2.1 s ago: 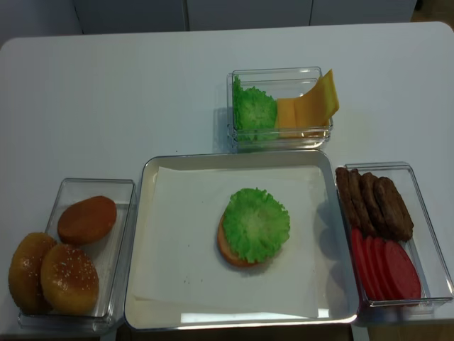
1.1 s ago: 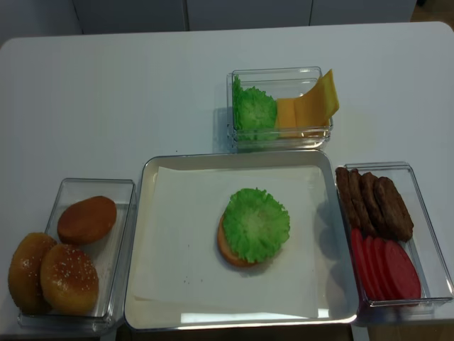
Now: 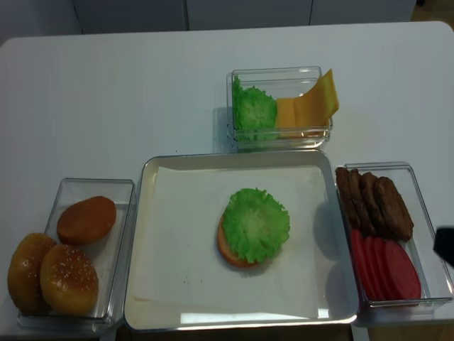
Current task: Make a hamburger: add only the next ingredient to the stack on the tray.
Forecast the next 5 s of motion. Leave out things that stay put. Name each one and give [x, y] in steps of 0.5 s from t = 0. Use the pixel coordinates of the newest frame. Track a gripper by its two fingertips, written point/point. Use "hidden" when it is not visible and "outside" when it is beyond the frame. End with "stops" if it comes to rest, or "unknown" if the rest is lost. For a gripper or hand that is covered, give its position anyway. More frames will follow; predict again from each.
red tomato slice: [362, 264] [362, 264] [362, 264] [363, 264] [364, 264] [366, 264] [369, 262] [380, 246] [348, 201] [308, 180] [283, 194]
black robot gripper: outside outside outside [349, 252]/[374, 244] [352, 254]/[372, 247] [356, 255]/[370, 250] [360, 253]/[371, 249] [371, 234]/[383, 231] [340, 189]/[353, 186] [300, 172]/[312, 168] [274, 191]/[285, 185]

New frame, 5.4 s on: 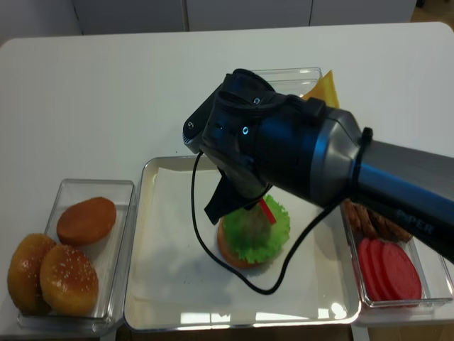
red tomato slice: [263, 206] [261, 211] [260, 217] [252, 225] [245, 229] stops
black robot gripper: [253, 206]/[264, 199] [251, 211]/[262, 203] [243, 224]/[267, 207] [230, 242]/[274, 208] [246, 216]/[296, 181] [329, 167]/[376, 149] [402, 162]/[443, 156] outside outside outside outside

